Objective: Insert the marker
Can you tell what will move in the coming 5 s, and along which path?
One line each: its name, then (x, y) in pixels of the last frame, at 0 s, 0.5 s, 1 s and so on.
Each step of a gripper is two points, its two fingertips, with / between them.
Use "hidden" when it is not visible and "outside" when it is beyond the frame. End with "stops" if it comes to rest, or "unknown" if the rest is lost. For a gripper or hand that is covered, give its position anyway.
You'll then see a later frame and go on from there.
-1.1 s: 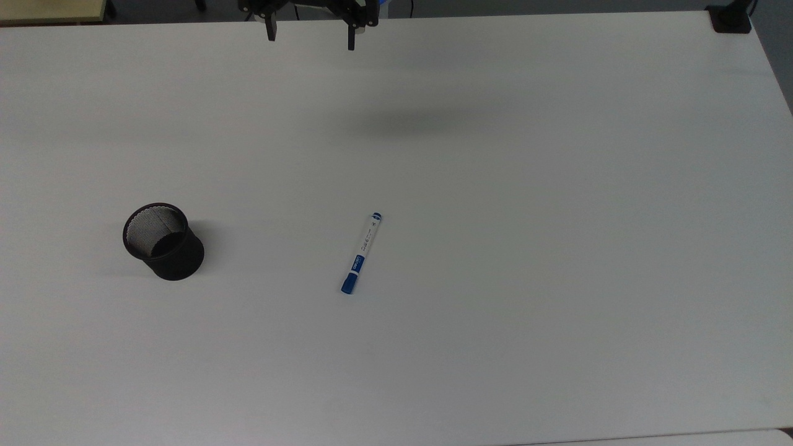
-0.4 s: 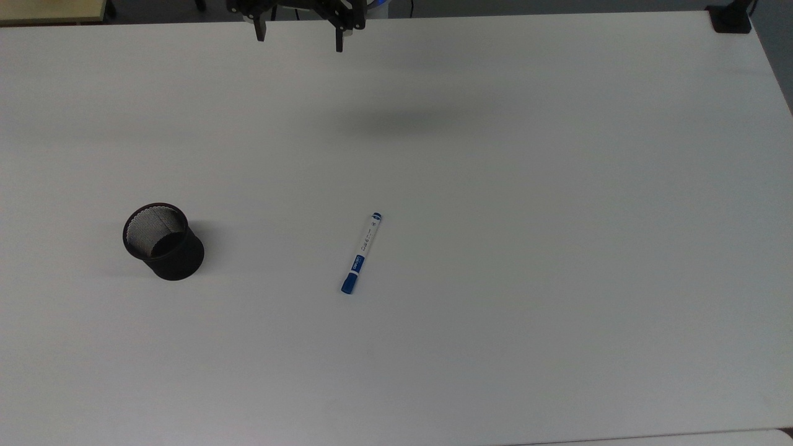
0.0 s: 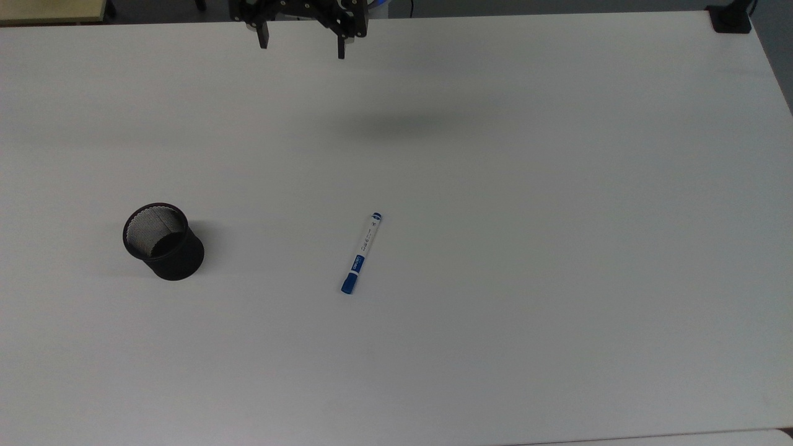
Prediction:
blue and white marker: (362, 253) (362, 253) (362, 253) (362, 253) (362, 253) (362, 253) (361, 253) (358, 253) (334, 250) (256, 238) (139, 219)
gripper: (268, 44)/(338, 53) (289, 109)/(353, 125) (313, 175)/(370, 195) (334, 225)/(377, 242) (343, 248)/(375, 261) (345, 255)/(371, 265) (338, 271)/(365, 281) (341, 277)/(352, 281) (328, 282)/(338, 286) (232, 252)/(243, 258) (90, 228)/(100, 235)

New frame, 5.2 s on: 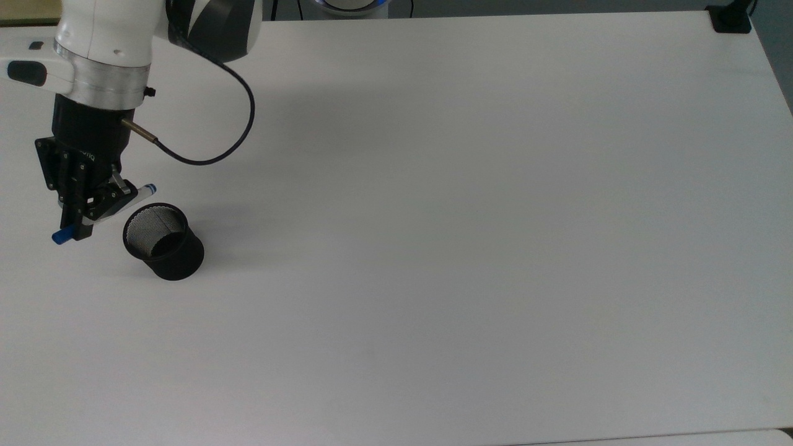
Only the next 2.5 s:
blue and white marker: (104, 213) (112, 225) (137, 241) (154, 245) stops
gripper: (71, 229)/(81, 236) (74, 238)/(84, 244) (101, 257)/(112, 263) (83, 245)/(123, 265) (162, 225)/(224, 252) (310, 128)/(378, 143)

